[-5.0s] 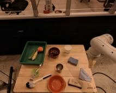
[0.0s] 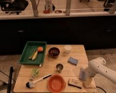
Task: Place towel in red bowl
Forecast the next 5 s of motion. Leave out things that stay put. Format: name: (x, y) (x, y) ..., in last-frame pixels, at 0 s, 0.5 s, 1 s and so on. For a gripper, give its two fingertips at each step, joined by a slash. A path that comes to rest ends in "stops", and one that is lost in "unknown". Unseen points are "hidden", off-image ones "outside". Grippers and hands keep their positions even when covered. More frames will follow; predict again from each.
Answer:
robot's right gripper: (88, 84)/(85, 71) (88, 84)/(85, 71) (88, 84)/(85, 71) (88, 84)/(85, 71) (88, 84)/(85, 71) (88, 84)/(85, 71) (88, 84)/(85, 71) (87, 81)/(85, 74) (87, 78)/(87, 77) (87, 77)/(87, 77) (88, 76)/(88, 75)

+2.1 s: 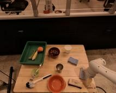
grey-blue towel: (84, 76) (84, 76) (84, 76) (85, 77) (85, 77) (86, 77) (86, 76) (83, 77) (80, 77) (78, 78) (75, 78)
robot's right gripper: (88, 84)/(85, 71) (88, 84)/(85, 71) (88, 84)/(85, 72) (87, 80)/(86, 75) (87, 78)/(87, 77) (87, 77)/(87, 76) (88, 75)/(88, 74) (87, 73)/(87, 73) (85, 74)/(85, 73) (83, 74)/(82, 73) (80, 74)/(80, 74)

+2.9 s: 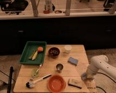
grey-blue towel: (86, 76) (84, 77) (81, 77) (78, 78) (76, 78) (73, 78) (71, 79) (68, 79) (65, 80) (63, 80) (60, 81)
robot's right gripper: (88, 76)/(88, 75) (88, 74)/(87, 73) (86, 74)/(85, 73) (83, 74)/(83, 73) (81, 74)/(81, 73) (77, 75)/(77, 74) (72, 76)/(71, 75) (67, 77)/(67, 77) (63, 78)/(63, 78) (62, 79)/(61, 78) (61, 80)/(61, 79)

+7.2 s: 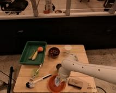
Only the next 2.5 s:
grey-blue towel: (59, 81) (59, 81) (58, 83) (57, 84) stops
robot's right gripper: (61, 82)/(59, 78) (63, 86)/(57, 75) (63, 87)/(56, 74) (63, 87)/(55, 74) (63, 87)/(55, 74) (65, 86)/(56, 73)

